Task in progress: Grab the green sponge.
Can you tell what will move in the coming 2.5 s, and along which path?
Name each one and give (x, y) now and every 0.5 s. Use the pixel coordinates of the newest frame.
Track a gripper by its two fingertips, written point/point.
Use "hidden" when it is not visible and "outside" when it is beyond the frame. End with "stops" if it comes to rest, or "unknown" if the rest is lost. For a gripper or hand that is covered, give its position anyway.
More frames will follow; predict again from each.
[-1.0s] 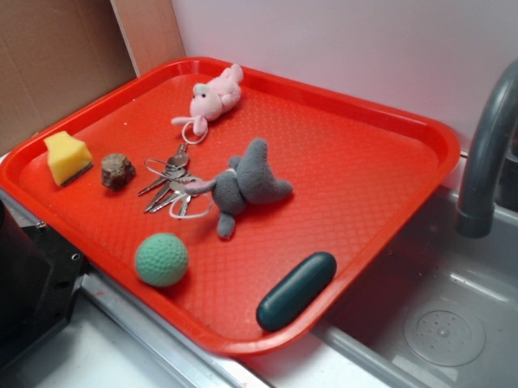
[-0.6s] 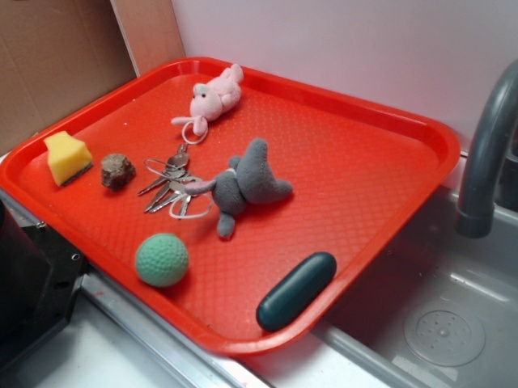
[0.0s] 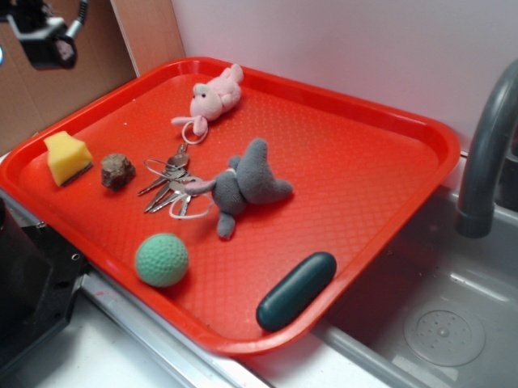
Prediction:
yellow sponge with green pad: (68, 158) (68, 158) (68, 158) (74, 156) (78, 134) (80, 84)
robot's right gripper: outside/(57, 62) (7, 96)/(71, 86) (13, 108)/(77, 97) (40, 152)/(98, 137) (64, 165)/(102, 155) (78, 100)/(110, 98)

